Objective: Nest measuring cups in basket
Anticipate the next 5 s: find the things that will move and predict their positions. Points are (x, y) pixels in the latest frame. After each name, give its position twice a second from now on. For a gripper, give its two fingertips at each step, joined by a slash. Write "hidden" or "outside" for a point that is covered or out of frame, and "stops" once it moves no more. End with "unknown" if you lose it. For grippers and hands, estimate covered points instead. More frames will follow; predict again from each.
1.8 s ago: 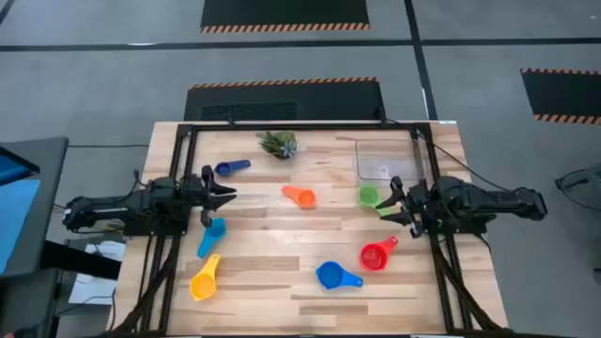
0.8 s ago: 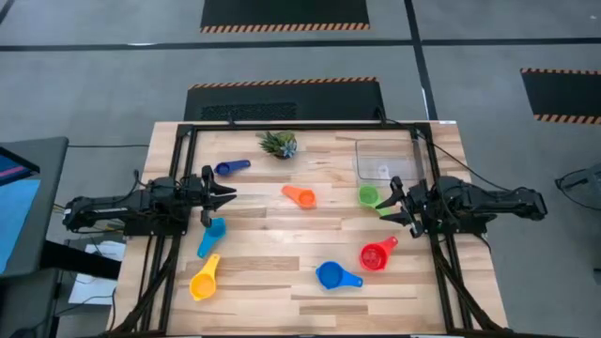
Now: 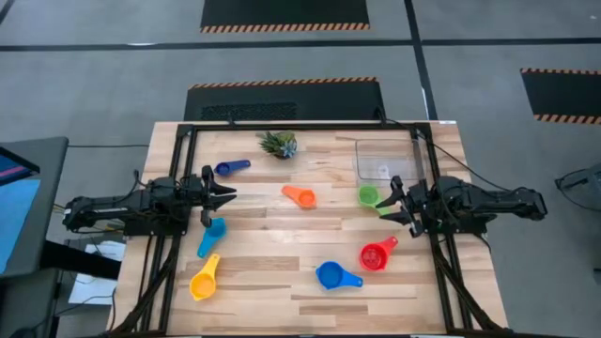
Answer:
robot's left gripper: (237, 191)/(237, 196) (237, 191)/(237, 196) (236, 189)/(237, 193) (236, 187)/(236, 190) (222, 159)/(224, 161) (212, 150)/(213, 152) (202, 140)/(203, 143) (246, 148)/(247, 152) (265, 170)/(265, 174) (277, 211)/(277, 212) (304, 230)/(304, 233)
robot's right gripper: (380, 218)/(375, 207) (379, 213)/(375, 204) (378, 208)/(375, 199) (376, 191)/(375, 186) (380, 176)/(379, 171) (390, 165)/(388, 160) (420, 145)/(417, 137) (363, 186)/(363, 179) (370, 248)/(372, 240) (378, 242)/(380, 231) (375, 243)/(376, 233)

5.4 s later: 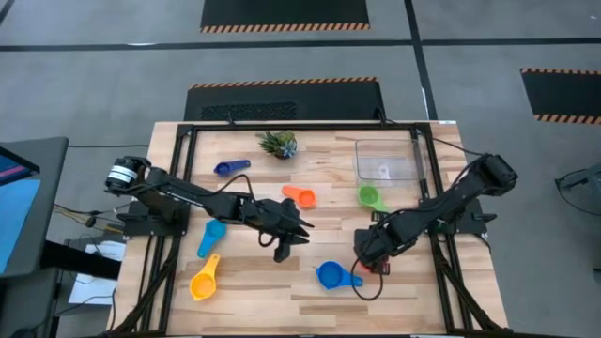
red measuring cup: (376, 256) (375, 256) (364, 210) (368, 184) (377, 167) (385, 149) (394, 159) (387, 164) stops
robot's left gripper: (309, 237)/(309, 242) (307, 236)/(307, 241) (307, 233)/(307, 238) (307, 229)/(307, 235) (306, 227)/(307, 233) (305, 227)/(306, 232) stops
robot's right gripper: (371, 251)/(372, 240) (372, 249)/(372, 245) (357, 202)/(358, 202) (399, 122)/(399, 122) (394, 127)/(394, 127) (392, 143)/(392, 143) (394, 152)/(395, 152) (387, 159)/(387, 158) stops

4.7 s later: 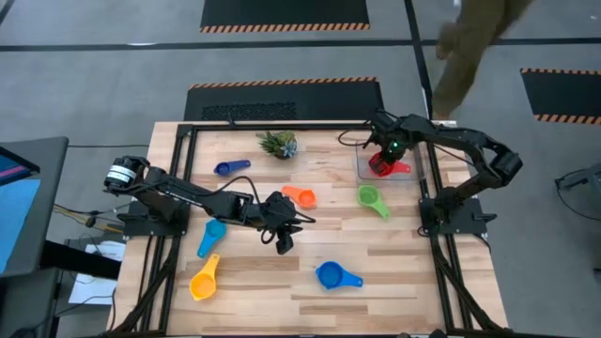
robot's left gripper: (301, 224)/(302, 229) (301, 223)/(302, 229) (301, 223)/(302, 229) (301, 223)/(302, 229) (301, 219)/(302, 224) (297, 192)/(298, 198) (287, 194)/(289, 198) (249, 194)/(250, 200) (237, 198)/(239, 204) stops
robot's right gripper: (386, 160)/(388, 159) (384, 162)/(389, 157) (388, 166)/(396, 160) (390, 157)/(397, 152) (371, 171)/(377, 167) (350, 192)/(353, 186) (331, 225)/(332, 218) (333, 267)/(336, 260) (330, 271)/(334, 265) (327, 273)/(331, 267) (326, 258)/(330, 251)

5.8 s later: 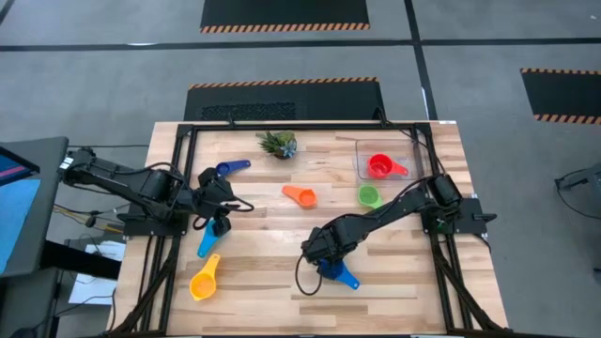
blue measuring cup: (337, 270) (333, 268) (329, 266) (327, 239) (347, 192) (369, 161) (392, 157) stops
robot's left gripper: (238, 200)/(240, 205) (238, 200)/(240, 205) (238, 198)/(240, 204) (238, 196)/(240, 202) (238, 193)/(240, 199) (238, 190)/(240, 195) stops
robot's right gripper: (332, 258)/(336, 251) (327, 262)/(330, 255) (326, 256)/(326, 256) (316, 231)/(317, 231) (340, 177)/(340, 177) (381, 134)/(381, 134) (397, 145)/(397, 144) (389, 142)/(389, 142) (387, 143)/(387, 142) (383, 150)/(384, 149) (386, 150)/(386, 148)

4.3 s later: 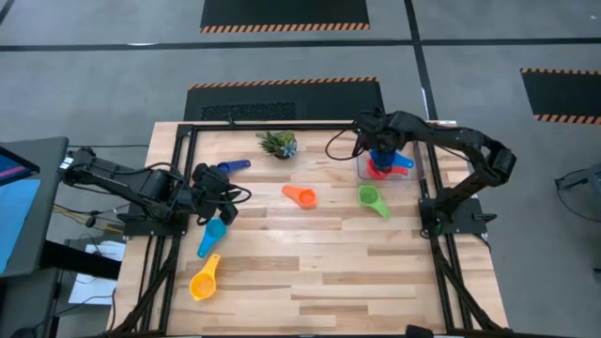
yellow measuring cup: (204, 281) (204, 281) (204, 281) (204, 281) (204, 281) (204, 281) (204, 281) (204, 281) (214, 276) (268, 250) (307, 230)
robot's left gripper: (237, 187)/(241, 191) (237, 187)/(241, 191) (237, 187)/(241, 191) (237, 187)/(241, 191) (237, 187)/(241, 191) (237, 187)/(241, 191) (235, 212)/(237, 216) (195, 266)/(198, 271) (177, 291)/(177, 292) (223, 271)/(223, 271) (193, 238)/(193, 238)
robot's right gripper: (385, 146)/(385, 146) (386, 150)/(386, 147) (385, 151)/(386, 147) (385, 152)/(386, 146) (378, 152)/(380, 146) (358, 155)/(362, 149) (341, 189)/(344, 182) (329, 202)/(332, 195) (321, 202)/(324, 195) stops

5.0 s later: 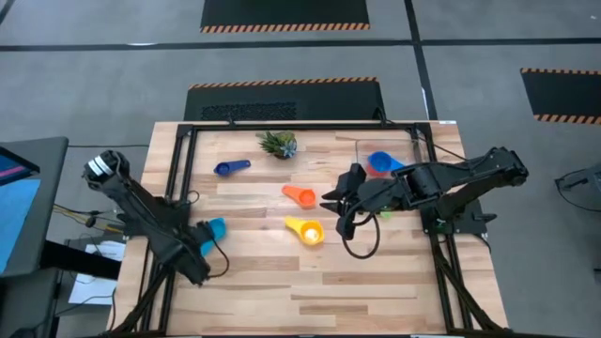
teal measuring cup: (212, 235) (212, 235) (233, 239) (270, 244) (297, 247) stops
navy measuring cup: (231, 167) (231, 167) (231, 167) (231, 167) (231, 167) (231, 167) (251, 178) (275, 199) (282, 207) stops
robot's left gripper: (193, 238)/(193, 238) (203, 231)/(203, 231) (201, 225)/(201, 225) (216, 229)/(216, 229) (219, 182)/(219, 182) (214, 156)/(214, 156) (233, 174)/(233, 174) (238, 168)/(238, 168) (224, 192)/(224, 192) (224, 193)/(224, 193) (221, 197)/(221, 197)
robot's right gripper: (320, 206)/(322, 198) (323, 204)/(325, 196) (323, 203)/(325, 195) (323, 201)/(326, 193) (323, 189)/(327, 182) (324, 188)/(327, 181) (326, 189)/(330, 182) (327, 190)/(331, 182) (382, 173)/(387, 169) (332, 212)/(333, 206) (320, 229)/(318, 224)

